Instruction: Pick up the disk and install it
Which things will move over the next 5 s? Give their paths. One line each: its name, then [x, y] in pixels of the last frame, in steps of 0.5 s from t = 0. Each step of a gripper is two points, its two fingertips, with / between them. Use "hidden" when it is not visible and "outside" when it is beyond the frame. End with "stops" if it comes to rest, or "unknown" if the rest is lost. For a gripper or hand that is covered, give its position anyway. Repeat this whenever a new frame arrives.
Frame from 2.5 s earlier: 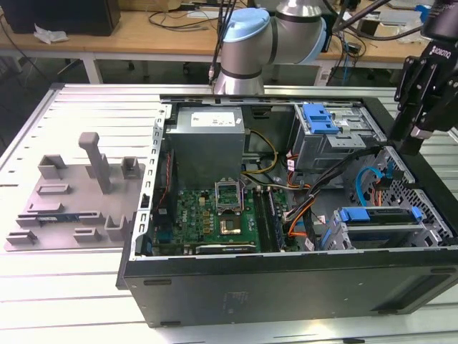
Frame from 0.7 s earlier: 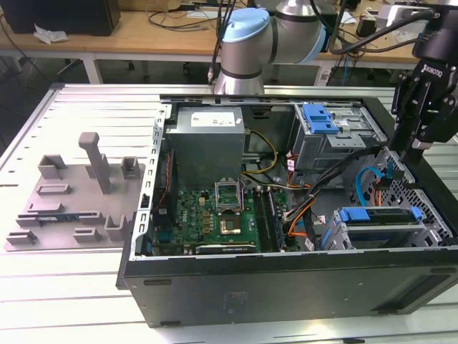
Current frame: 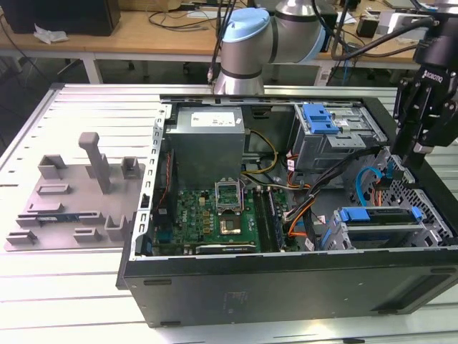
gripper: [400, 149]/[411, 160] [399, 153]/[408, 163] [398, 158]/[407, 167] [398, 164]/[405, 171] [395, 160]/[401, 167] [395, 161]/[401, 167] [395, 162]/[402, 169] [394, 164]/[401, 170] [395, 167]/[398, 170] stops

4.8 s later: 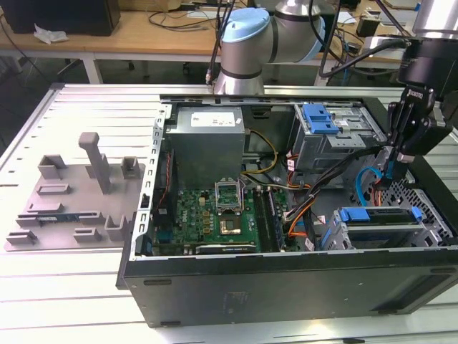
black SATA power connector: [383, 183] [383, 184] [383, 184] [384, 183] [384, 183] [386, 184] [387, 186] [387, 187] [387, 187] [389, 188] [393, 191]
gripper: [395, 168]/[397, 169] [395, 168]/[397, 170] [395, 170]/[397, 172] [396, 169]/[398, 171] [400, 166]/[402, 168] [401, 168]/[403, 170] [403, 174]/[405, 176] [403, 176]/[405, 178] [402, 175]/[404, 178] [402, 176]/[404, 179] [403, 180]/[405, 183]

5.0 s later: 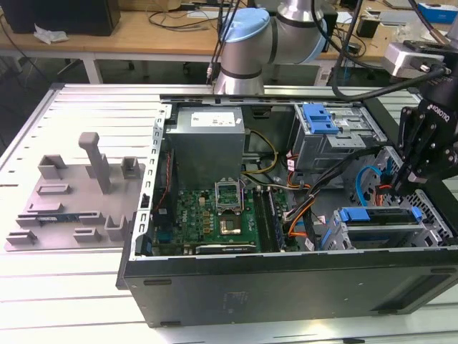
black SATA power connector: [393, 191] [394, 191] [395, 192] [396, 193] [397, 195] [397, 197] stops
gripper: [403, 180]/[405, 183] [403, 182]/[405, 185] [404, 181]/[406, 184] [404, 181]/[407, 184] [405, 185]/[408, 188] [406, 187]/[408, 190] stops

